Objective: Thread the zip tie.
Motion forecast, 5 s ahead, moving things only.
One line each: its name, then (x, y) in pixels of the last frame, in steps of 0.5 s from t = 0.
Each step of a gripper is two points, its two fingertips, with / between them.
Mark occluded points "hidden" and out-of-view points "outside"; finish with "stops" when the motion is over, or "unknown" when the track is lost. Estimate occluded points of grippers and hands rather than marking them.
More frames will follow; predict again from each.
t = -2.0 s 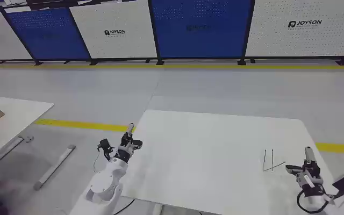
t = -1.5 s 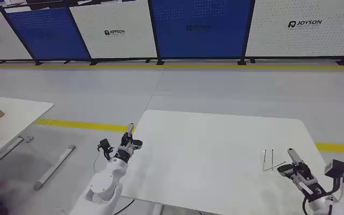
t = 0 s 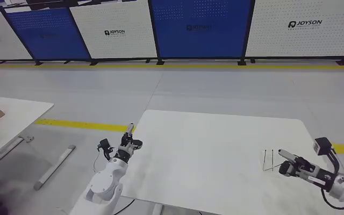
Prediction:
robot's right gripper: (280, 151)/(280, 167) (268, 152)/(277, 167) (269, 152)/(277, 166) (285, 150)/(292, 164) (284, 151)/(293, 164) (281, 153)/(294, 163) (277, 153)/(291, 165) (275, 152)/(292, 166) (274, 152)/(292, 166) (274, 153)/(291, 166) (279, 156)/(288, 163)

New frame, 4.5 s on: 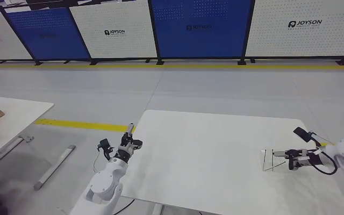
black zip tie: (275, 167) (275, 167) (275, 167) (275, 166) (275, 166) (275, 166) (275, 165) (275, 165) (275, 164) (279, 164) (283, 163)
robot's right gripper: (274, 153)/(291, 166) (279, 156)/(288, 163) (280, 157)/(286, 162) (281, 158)/(285, 162) (280, 158)/(287, 163) (280, 159)/(286, 162) (280, 160)/(284, 162) (281, 160)/(284, 162) (283, 160)/(284, 161) (286, 160)/(287, 160) (294, 159)/(294, 160)

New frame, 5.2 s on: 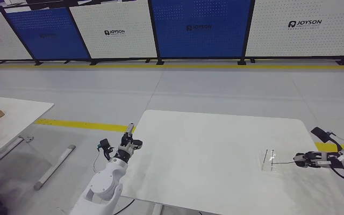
black zip tie: (284, 163) (277, 160) (268, 157) (265, 156) (247, 162) (236, 165) (227, 166) (217, 169) (215, 166) (214, 162) (213, 162)
robot's left gripper: (138, 141)/(131, 123) (138, 141)/(131, 123) (138, 141)/(131, 123) (138, 141)/(131, 123) (138, 141)/(131, 123) (138, 141)/(131, 123) (138, 141)/(131, 123) (138, 141)/(131, 123) (138, 141)/(131, 123) (140, 141)/(133, 122) (167, 147)/(166, 124)
robot's right gripper: (294, 159)/(294, 160) (288, 153)/(288, 153) (279, 153)/(279, 153) (278, 153)/(278, 153) (253, 157)/(253, 157) (245, 160)/(246, 161) (234, 160)/(235, 160) (226, 164)/(226, 164) (222, 157)/(222, 157) stops

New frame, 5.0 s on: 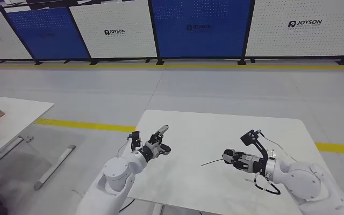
black zip tie: (213, 162) (212, 154) (211, 152) (207, 155) (206, 156) (206, 156) (205, 156) (204, 156) (203, 155) (201, 154) (198, 147)
robot's left gripper: (167, 147)/(166, 124) (173, 156)/(170, 131) (182, 159)/(176, 131) (191, 164)/(184, 134) (195, 165)/(187, 134) (199, 165)/(190, 133) (201, 165)/(191, 133) (205, 165)/(197, 137) (206, 154)/(206, 153) (206, 155)/(206, 154) (198, 145)/(198, 145)
robot's right gripper: (222, 156)/(222, 156) (220, 149)/(221, 149) (218, 147)/(218, 147) (211, 151)/(211, 151) (210, 152)/(211, 152) (210, 152)/(211, 152) (209, 153)/(209, 152) (209, 153)/(209, 152) (209, 153)/(209, 152) (206, 158)/(212, 147) (212, 164)/(233, 142)

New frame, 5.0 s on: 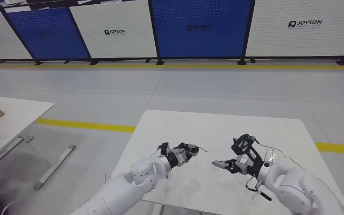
robot's left gripper: (197, 145)/(197, 145) (195, 145)/(195, 144) (195, 145)/(195, 145) (195, 145)/(195, 145) (194, 143)/(194, 143) (196, 144)/(196, 144) (197, 145)/(197, 144) (199, 145)/(199, 145) (199, 146)/(199, 146) (198, 146)/(198, 146) (197, 154)/(197, 140)
robot's right gripper: (212, 164)/(233, 142) (213, 164)/(229, 149) (220, 158)/(225, 157) (214, 155)/(218, 160) (214, 155)/(216, 161) (210, 149)/(212, 158) (209, 148)/(209, 158) (211, 148)/(210, 158) (207, 150)/(207, 154) stops

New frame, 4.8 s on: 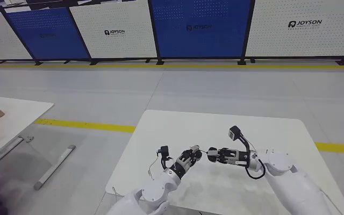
black zip tie: (200, 150) (200, 154) (199, 154) (199, 154) (199, 154) (199, 153) (199, 154) (199, 153) (198, 153) (195, 148) (192, 143)
robot's left gripper: (198, 148)/(198, 145) (197, 160)/(197, 140) (195, 162)/(196, 142) (197, 157)/(194, 138) (200, 157)/(200, 142) (203, 152)/(203, 151) (202, 153)/(202, 149) (202, 152)/(202, 152) (201, 152)/(201, 152) (201, 152)/(201, 152) (193, 140)/(193, 139)
robot's right gripper: (207, 153)/(207, 153) (206, 155)/(206, 155) (207, 156)/(207, 156) (207, 156)/(207, 156) (207, 156)/(207, 156) (207, 156)/(207, 156) (207, 156)/(207, 156) (206, 156)/(206, 156) (221, 146)/(219, 156) (226, 144)/(222, 156) (226, 144)/(222, 156)

